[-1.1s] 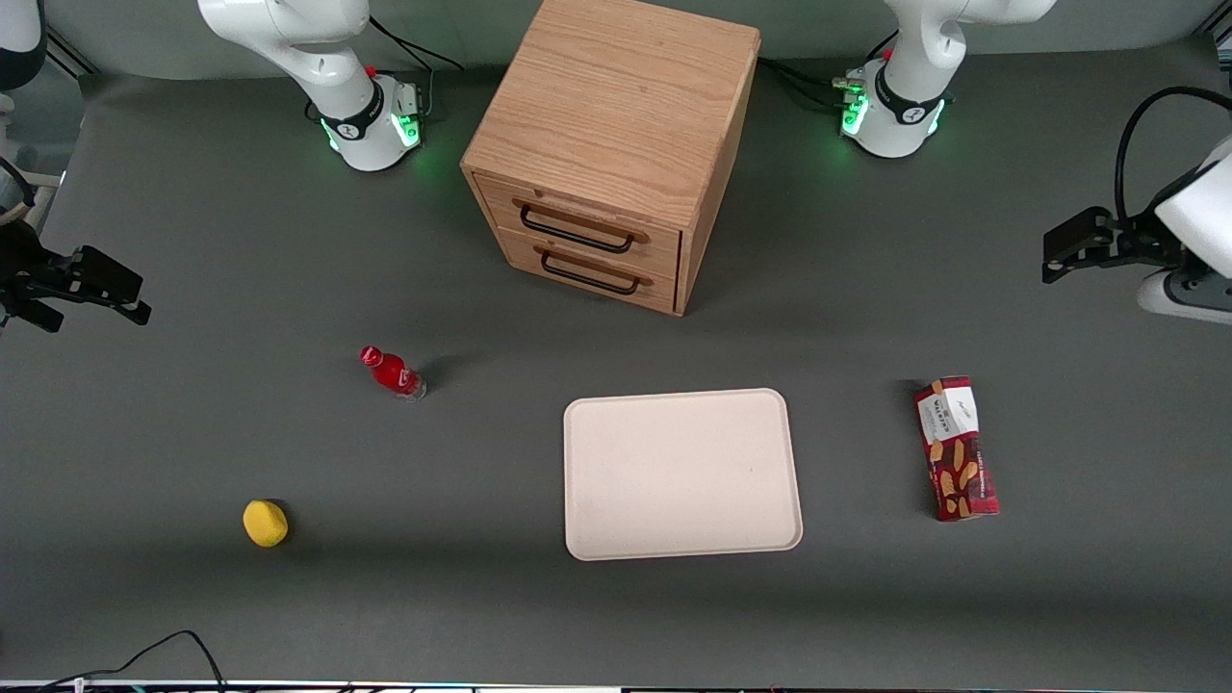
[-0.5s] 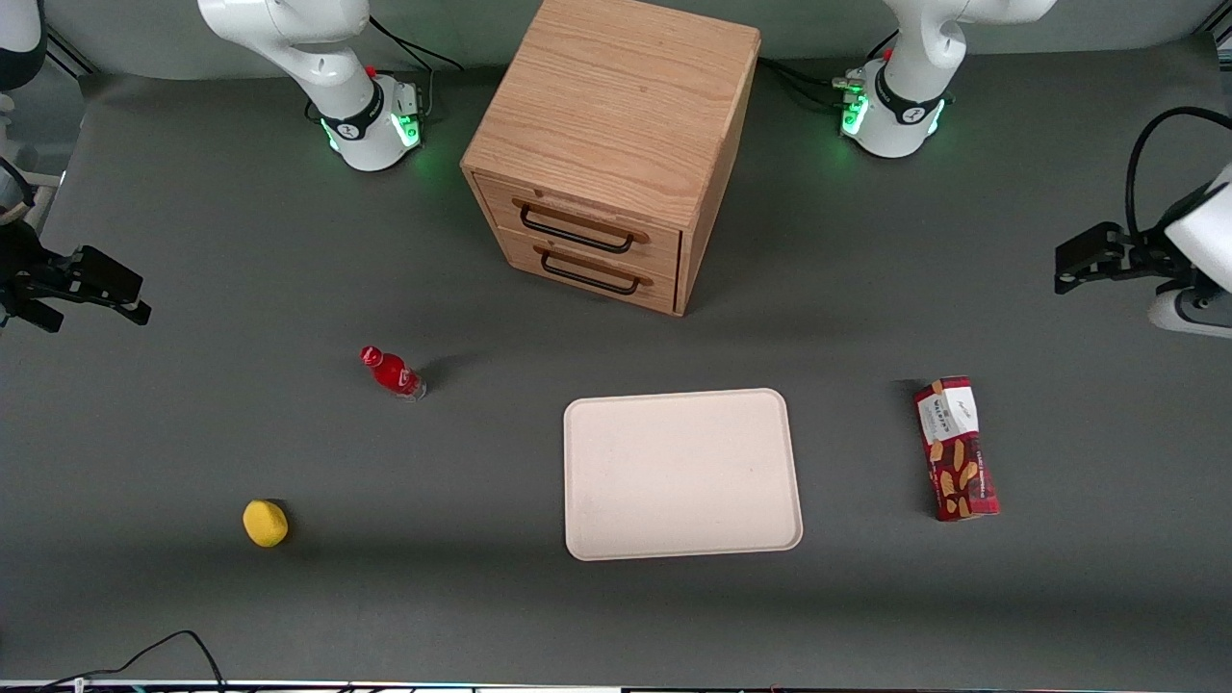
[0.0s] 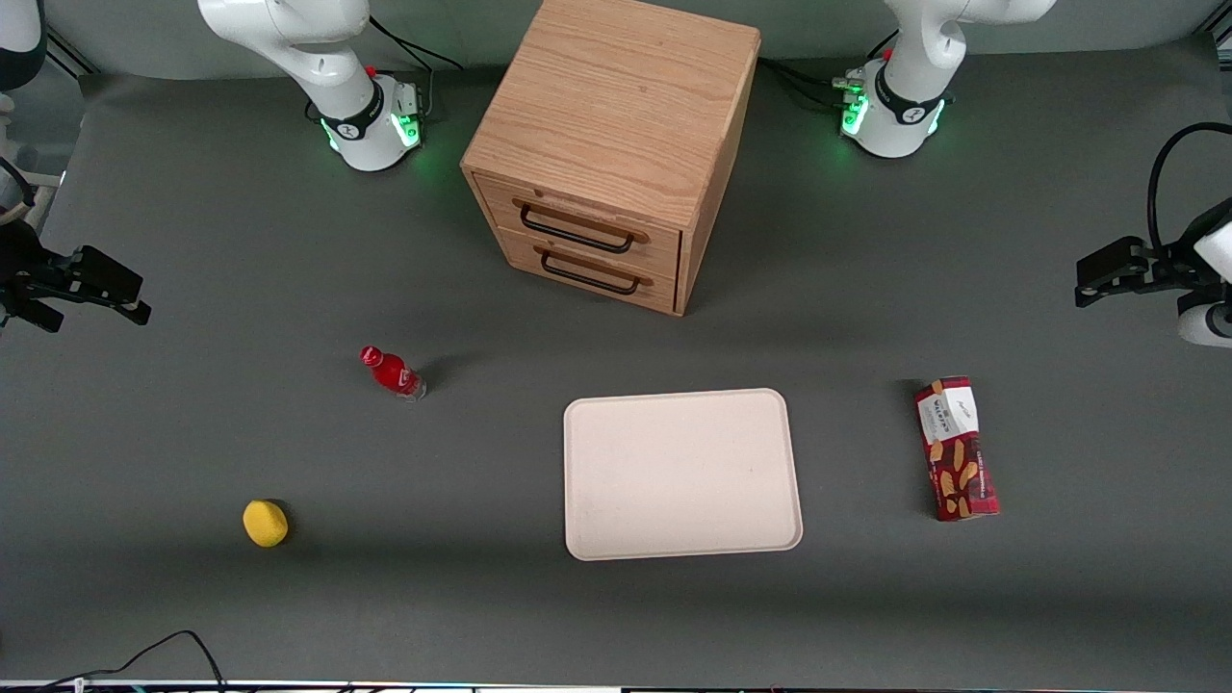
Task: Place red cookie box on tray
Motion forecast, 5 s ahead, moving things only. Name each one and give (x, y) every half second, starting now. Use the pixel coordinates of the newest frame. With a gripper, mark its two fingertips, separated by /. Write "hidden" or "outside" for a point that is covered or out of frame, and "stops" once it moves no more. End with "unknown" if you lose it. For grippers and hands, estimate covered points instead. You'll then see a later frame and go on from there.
red cookie box: (957, 449) (957, 449) (957, 449) (957, 449) (958, 449) (960, 446) (939, 425) (865, 396) (802, 419) (773, 436) (770, 440)
gripper: (1079, 300)/(1174, 311) (995, 420)/(1072, 430) (954, 490)/(1019, 498) (958, 482)/(1019, 489) (948, 468)/(1003, 473) (960, 457)/(969, 458) (943, 436)/(946, 436) (865, 397)/(869, 396) (806, 429)/(809, 428) (775, 443)/(778, 443) (768, 452)/(771, 452)

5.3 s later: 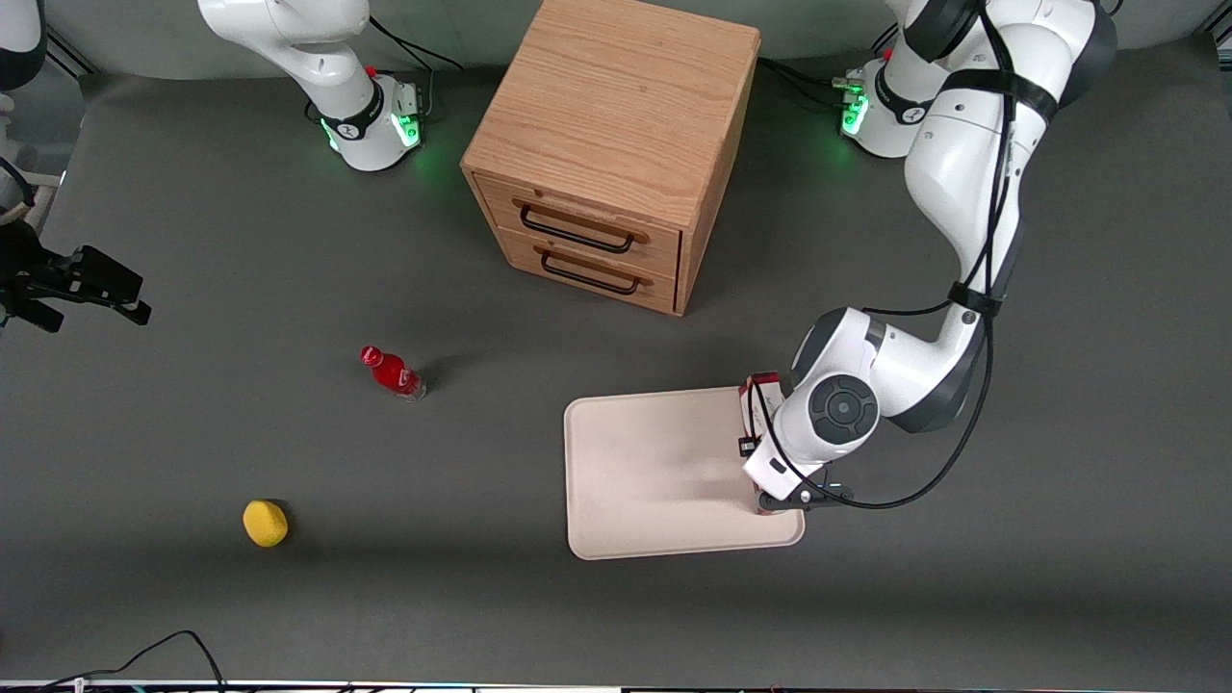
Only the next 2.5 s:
gripper: (768, 452)/(771, 452) (757, 456)/(788, 456) (813, 426)/(883, 421) (982, 368)/(1072, 374) (1053, 352)/(1144, 360) (1074, 340)/(1165, 345)

